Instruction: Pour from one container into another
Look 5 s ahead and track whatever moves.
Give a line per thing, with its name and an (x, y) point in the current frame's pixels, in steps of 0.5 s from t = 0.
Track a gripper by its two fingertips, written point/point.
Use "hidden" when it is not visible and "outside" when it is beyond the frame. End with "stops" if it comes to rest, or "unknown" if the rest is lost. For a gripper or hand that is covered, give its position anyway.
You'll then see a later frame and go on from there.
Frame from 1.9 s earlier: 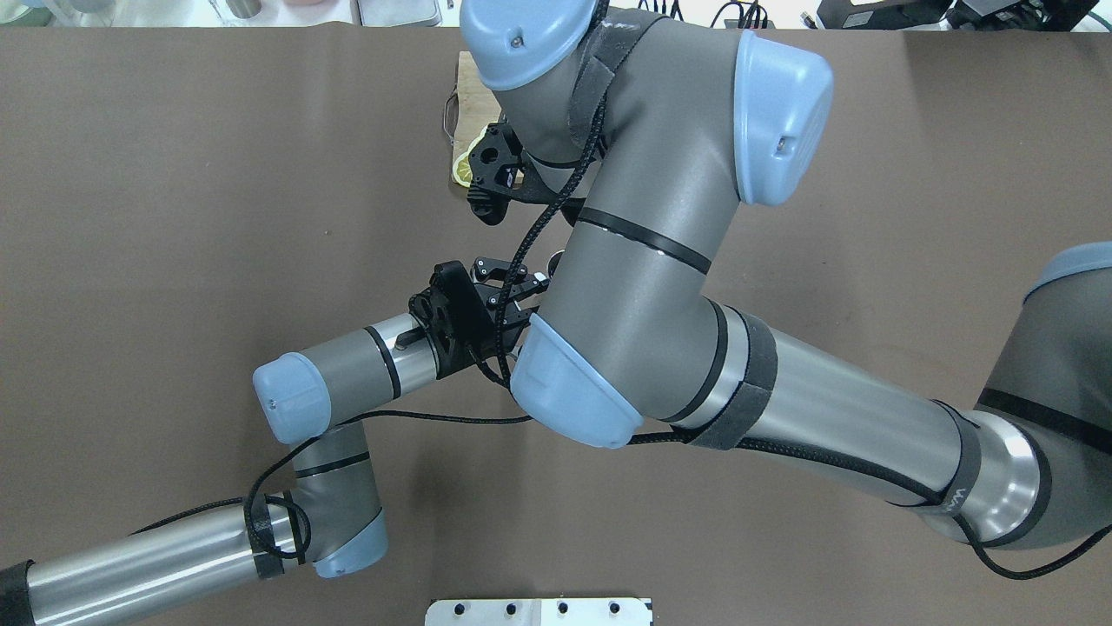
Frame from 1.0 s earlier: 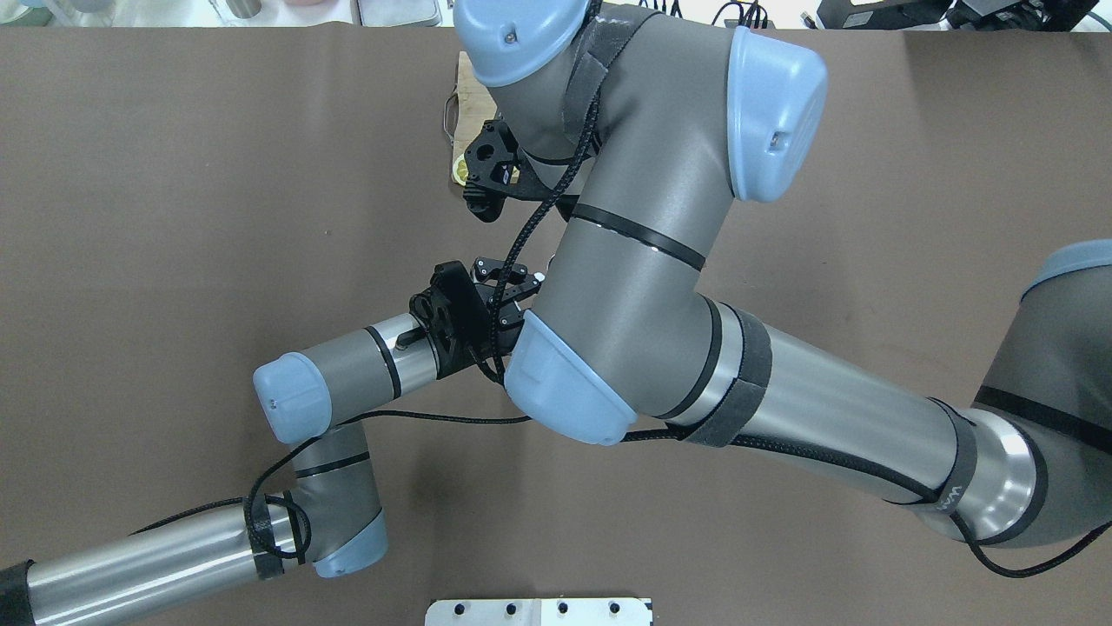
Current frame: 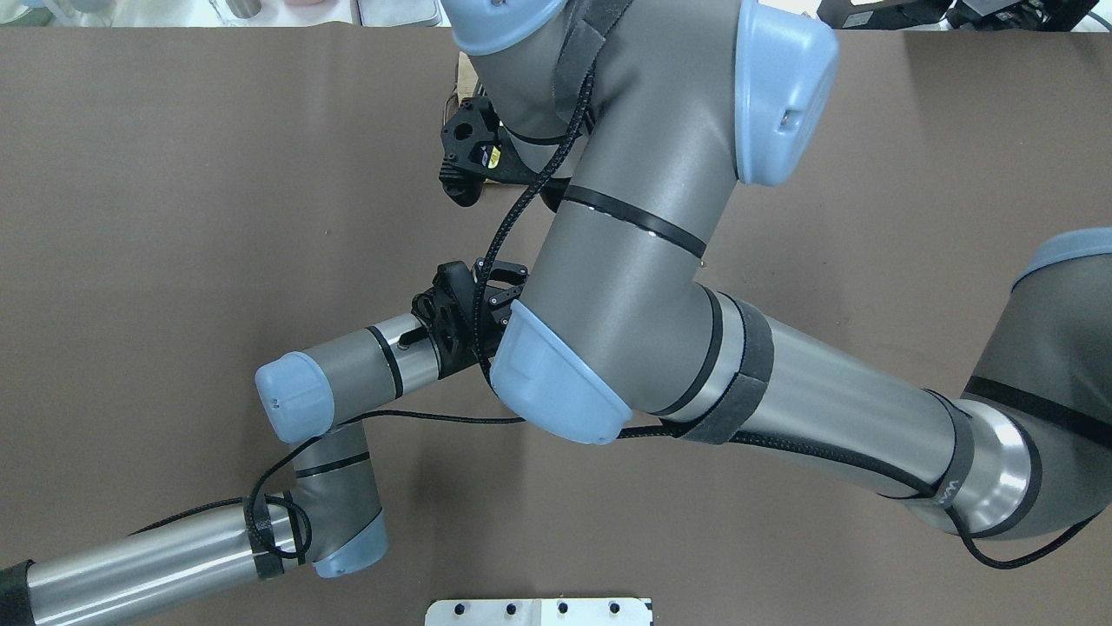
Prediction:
steel jigger: hidden hidden (558, 267) (506, 208) (449, 173) (392, 140) (346, 112) (282, 75) (220, 41) (236, 82) (263, 151)
small clear glass cup: hidden (574, 211) (586, 185) (676, 166) (750, 136) (823, 106) (856, 96) (862, 101) (867, 97) (861, 131) (844, 173)
robot's left gripper: (569, 281)/(577, 295) (568, 281)/(575, 296) (547, 263)/(555, 277) (500, 205)/(509, 219) (452, 175)/(461, 189) (391, 147)/(402, 160) (344, 118)/(357, 130) (288, 87)/(303, 95) (234, 56)/(250, 58) (248, 98)/(265, 97) (272, 163)/(288, 161)
robot's right gripper: (606, 273)/(614, 231) (607, 253)/(616, 210) (629, 216)/(640, 171) (706, 212)/(715, 168) (771, 180)/(777, 138) (817, 151)/(820, 113) (848, 130)/(846, 99) (853, 135)/(850, 104) (856, 132)/(854, 101) (849, 165)/(850, 132) (823, 208)/(825, 176)

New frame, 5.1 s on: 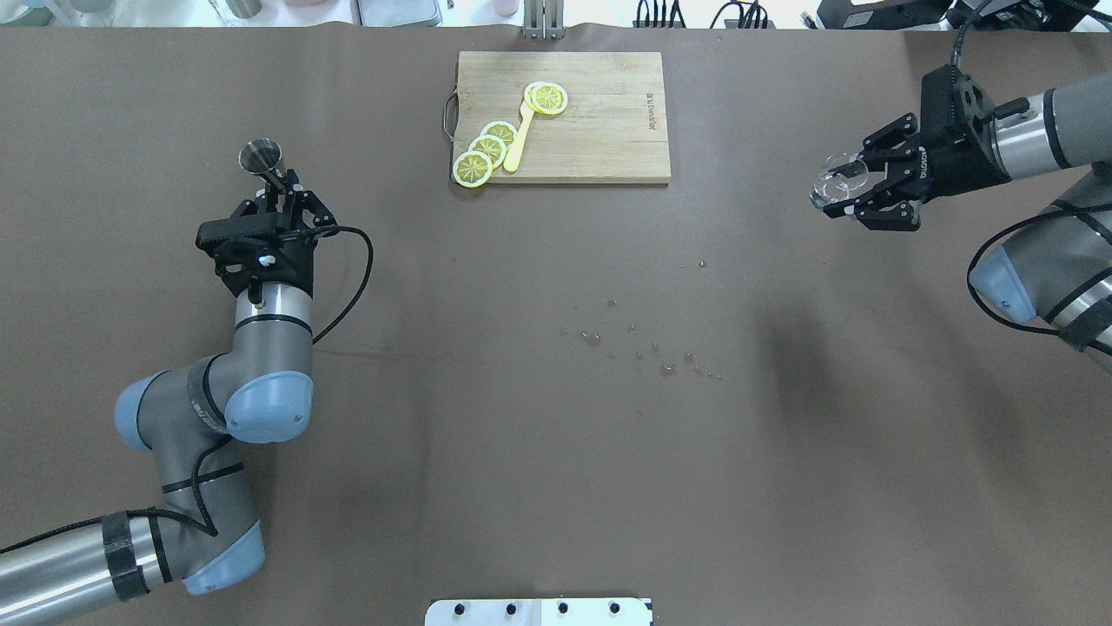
steel jigger: (269, 169) (279, 213) (283, 227) (290, 237) (308, 243) (315, 246) (319, 247) (320, 247) stops
small clear glass cup: (839, 183) (858, 211) (849, 223) (828, 236) (794, 256) (780, 268) (774, 270) stops
robot's left gripper: (277, 178)/(293, 175) (284, 218)/(300, 215) (285, 227)/(301, 223) (293, 236)/(308, 233) (313, 241)/(327, 237) (318, 242)/(332, 239) (320, 243)/(334, 240) (320, 243)/(335, 240) (317, 248)/(342, 243) (315, 251)/(346, 245) (310, 255)/(353, 247)
robot's right gripper: (824, 212)/(827, 180) (844, 233)/(846, 203) (847, 254)/(848, 224) (815, 255)/(816, 226) (783, 277)/(783, 248) (774, 289)/(774, 260) (765, 290)/(765, 262) (760, 288)/(761, 259) (767, 297)/(768, 244) (774, 279)/(776, 226) (781, 259)/(785, 208)

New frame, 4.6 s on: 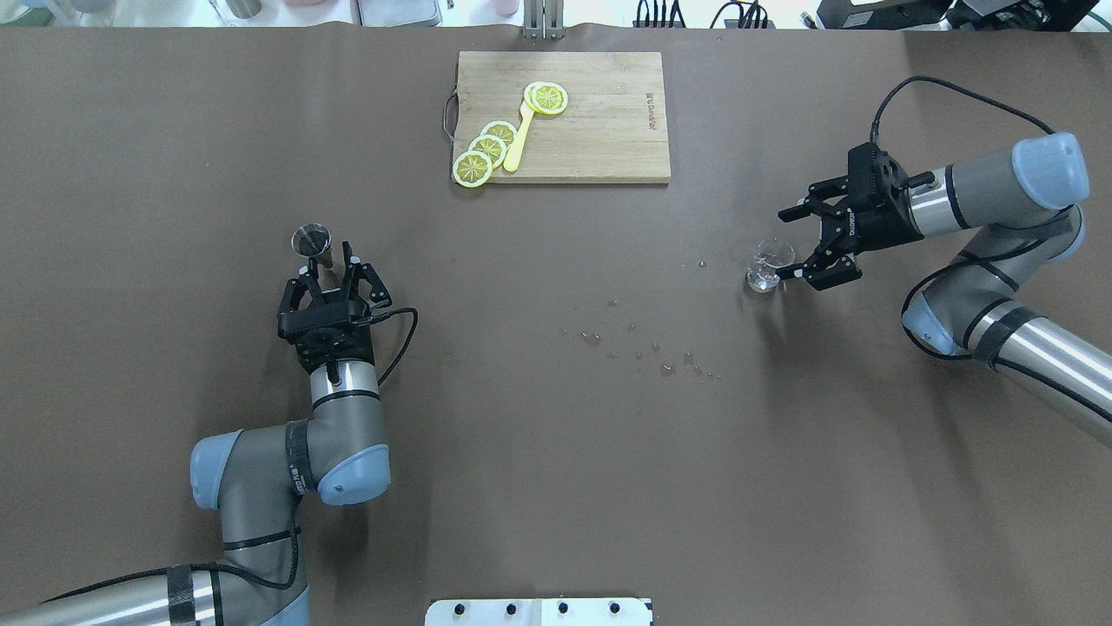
robot's left gripper: (315, 251)/(347, 245) (308, 256)/(354, 248) (300, 266)/(365, 254) (287, 283)/(355, 273) (269, 285)/(341, 276) (237, 269)/(314, 259) (234, 247)/(315, 237) (221, 188)/(306, 195) (154, 105)/(234, 138) (87, 125)/(155, 150) outside/(59, 165)
robot's right gripper: (775, 275)/(778, 222) (782, 259)/(785, 207) (788, 253)/(792, 202) (815, 232)/(822, 183) (833, 188)/(852, 148) (890, 150)/(930, 127) (1002, 130)/(1062, 120) outside outside outside outside

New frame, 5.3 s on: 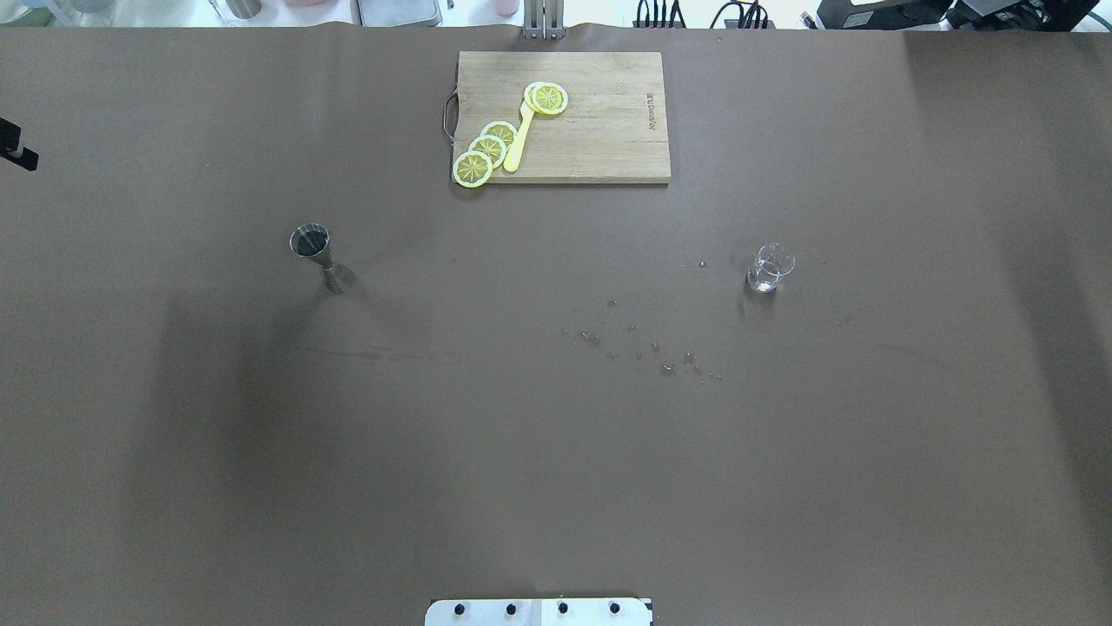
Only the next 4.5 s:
robot's left gripper: outside/(33, 168) outside outside outside outside outside stops

